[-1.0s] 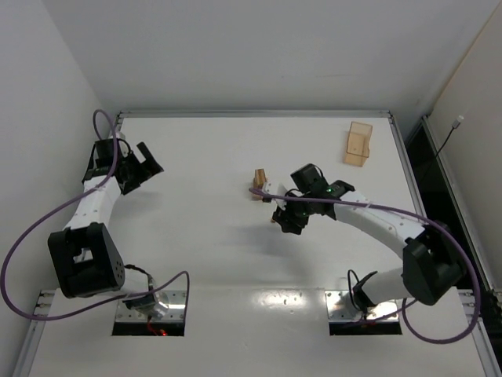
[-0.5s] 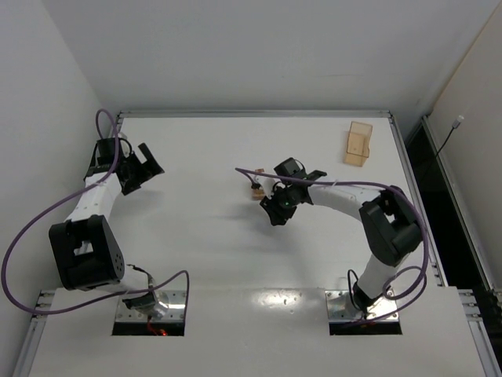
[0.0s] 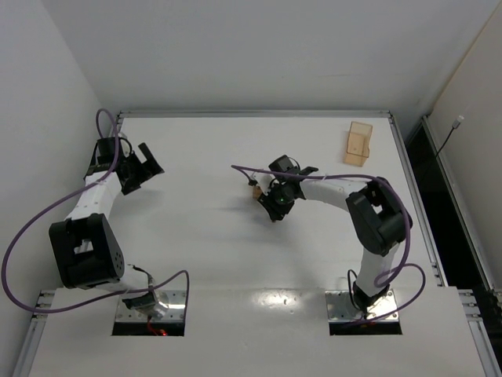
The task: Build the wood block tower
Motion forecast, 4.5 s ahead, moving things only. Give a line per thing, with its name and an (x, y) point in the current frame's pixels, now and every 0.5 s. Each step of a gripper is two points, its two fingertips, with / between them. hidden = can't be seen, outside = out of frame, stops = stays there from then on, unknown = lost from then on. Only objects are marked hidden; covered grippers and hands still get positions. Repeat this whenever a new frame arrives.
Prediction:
small wood block: (275, 219) hidden hidden hidden hidden hidden (262, 174) (261, 178) stops
robot's right gripper: (271, 219)/(274, 214) (271, 219)/(274, 214) (273, 220)/(274, 218) (274, 218)/(275, 217) (254, 186)/(255, 185) (257, 181)/(259, 179) (261, 174)/(263, 173) (261, 178)/(262, 177) (261, 179)/(263, 177) (258, 182)/(265, 176)

